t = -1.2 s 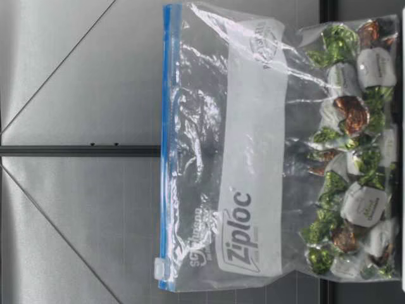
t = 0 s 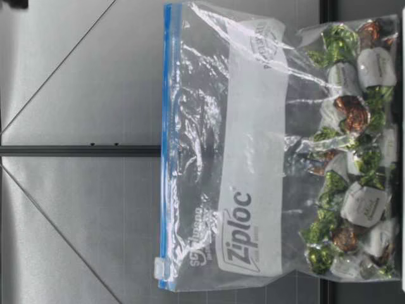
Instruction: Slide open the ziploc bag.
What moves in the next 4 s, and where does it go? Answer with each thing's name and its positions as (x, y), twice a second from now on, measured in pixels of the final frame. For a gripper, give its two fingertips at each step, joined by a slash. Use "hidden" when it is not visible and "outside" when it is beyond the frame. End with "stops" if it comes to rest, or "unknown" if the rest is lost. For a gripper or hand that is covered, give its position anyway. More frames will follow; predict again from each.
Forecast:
clear ziploc bag of candies: (276, 148) (276, 148) (276, 146) (276, 145) (278, 145) (281, 146) (283, 147) (284, 151) (285, 153)
white zipper slider: (162, 269) (162, 269) (159, 266) (159, 265) (166, 227) (174, 180) (179, 127) (179, 64) (178, 27)
robot's left gripper: outside (195, 301)/outside (177, 299)/(173, 301) (176, 298)/(176, 298) (177, 299)/(177, 299) (183, 300)/(183, 300) (200, 303)/(200, 303) outside outside
robot's right gripper: outside outside/(15, 184) (96, 254)/(125, 235) (133, 284)/(161, 259) (158, 275)/(167, 266) (179, 231)/(181, 230) (178, 107)/(181, 109) (177, 19)/(179, 23) (177, 6)/(180, 11)

